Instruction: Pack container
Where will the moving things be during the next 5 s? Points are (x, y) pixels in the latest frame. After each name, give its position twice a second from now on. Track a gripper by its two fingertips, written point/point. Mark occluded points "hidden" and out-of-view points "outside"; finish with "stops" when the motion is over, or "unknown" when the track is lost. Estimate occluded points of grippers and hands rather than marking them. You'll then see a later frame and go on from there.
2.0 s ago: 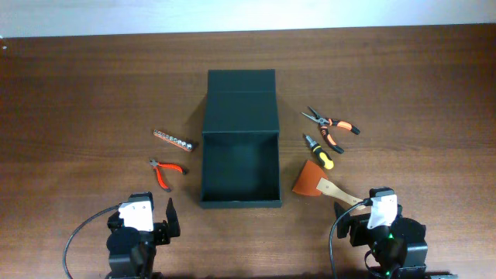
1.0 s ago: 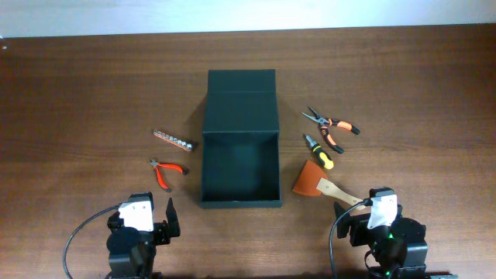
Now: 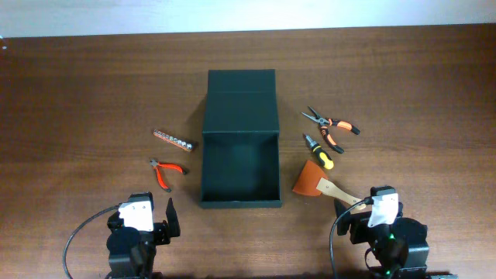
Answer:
robot's right gripper: (337, 201)/(374, 194) (336, 195)/(376, 181) (329, 191)/(369, 182) (321, 184)/(360, 176) (321, 193)/(357, 183) (313, 200)/(346, 193) (320, 199)/(354, 196) (326, 202)/(358, 200) (328, 201)/(358, 199) (336, 199)/(355, 197) (320, 202)/(334, 199)

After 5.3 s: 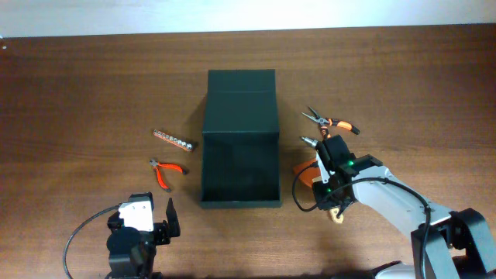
orange scraper with wooden handle: (319, 187) (315, 182) (312, 175) (309, 159) (253, 147) (236, 160) (234, 163) (239, 166) (244, 171) stops
robot's right gripper: (323, 201)/(330, 199) (320, 202)/(324, 201) (317, 187)/(320, 187) (316, 170)/(319, 169) (260, 160)/(262, 159) (247, 174)/(249, 172) (248, 176)/(250, 174) (254, 180)/(256, 179) (248, 184)/(262, 173) (240, 172)/(267, 150) (310, 149)/(350, 126)

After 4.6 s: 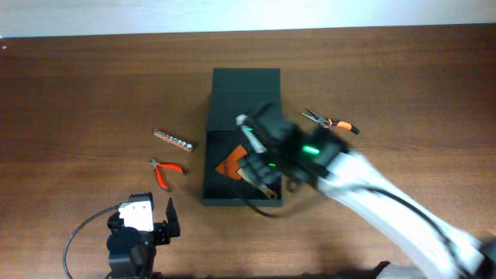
robot's right gripper: (250, 165)/(279, 143) (315, 143)/(353, 120) (321, 138)/(351, 126) (315, 155)/(340, 142) (314, 158)/(337, 145) (315, 158)/(336, 147) (316, 164)/(336, 153) (318, 158)/(339, 152) (315, 158)/(326, 154) (320, 162)/(327, 159) (324, 152)/(331, 150)

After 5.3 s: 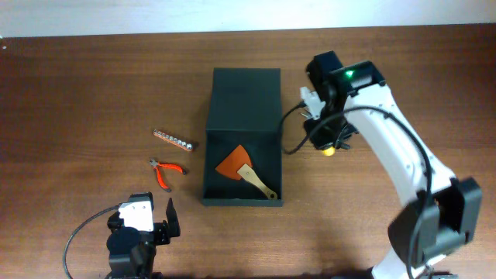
yellow and black screwdriver: (319, 137) hidden hidden hidden (251, 182) stops
robot's right gripper: (318, 146)/(325, 143) (258, 171)/(263, 164) (253, 184)/(258, 178) (251, 193)/(261, 178) (240, 167)/(263, 138) (323, 109)/(357, 91) (321, 132)/(348, 115) (321, 139)/(343, 126) (322, 153)/(341, 144) (332, 149)/(333, 149) (335, 134)/(335, 134)

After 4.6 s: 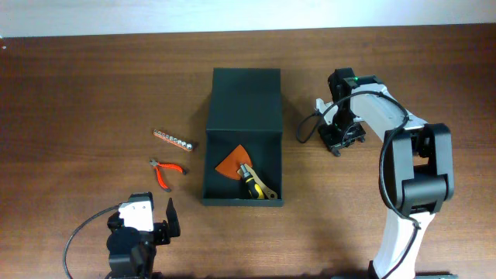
orange and black long-nose pliers: (337, 129) hidden hidden (239, 164) (239, 180) stops
robot's left gripper: (129, 204)/(169, 201) (129, 204)/(169, 201) (129, 204)/(169, 201) (129, 204)/(169, 201) (129, 204)/(169, 201) (129, 204)/(169, 201) (129, 204)/(169, 201) (129, 204)/(169, 201) (129, 204)/(169, 201) (127, 200)/(168, 197) (131, 157)/(175, 156)
robot's right gripper: (332, 150)/(333, 150) (333, 126)/(333, 126) (269, 158)/(269, 158) (255, 195)/(255, 194) (243, 201)/(256, 180) (242, 180)/(265, 142) (327, 228)/(362, 189) (345, 247)/(380, 211) stops

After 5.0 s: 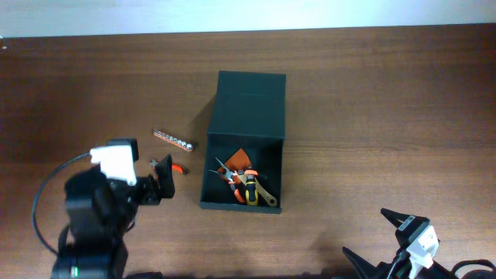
small red-handled cutters: (167, 173) (167, 173) (167, 173) (167, 173) (167, 173) (167, 173) (166, 172) (165, 168) (179, 149) (214, 149) (251, 166)
robot's left gripper: (131, 157)/(175, 156) (145, 174)/(176, 152) (152, 192)/(177, 167) (147, 197)/(172, 174) (146, 195)/(170, 173) (147, 195)/(168, 176) (157, 189)/(164, 183) (160, 184)/(162, 182) (165, 161)/(167, 159) (237, 167)/(239, 165) (251, 185)/(253, 183)

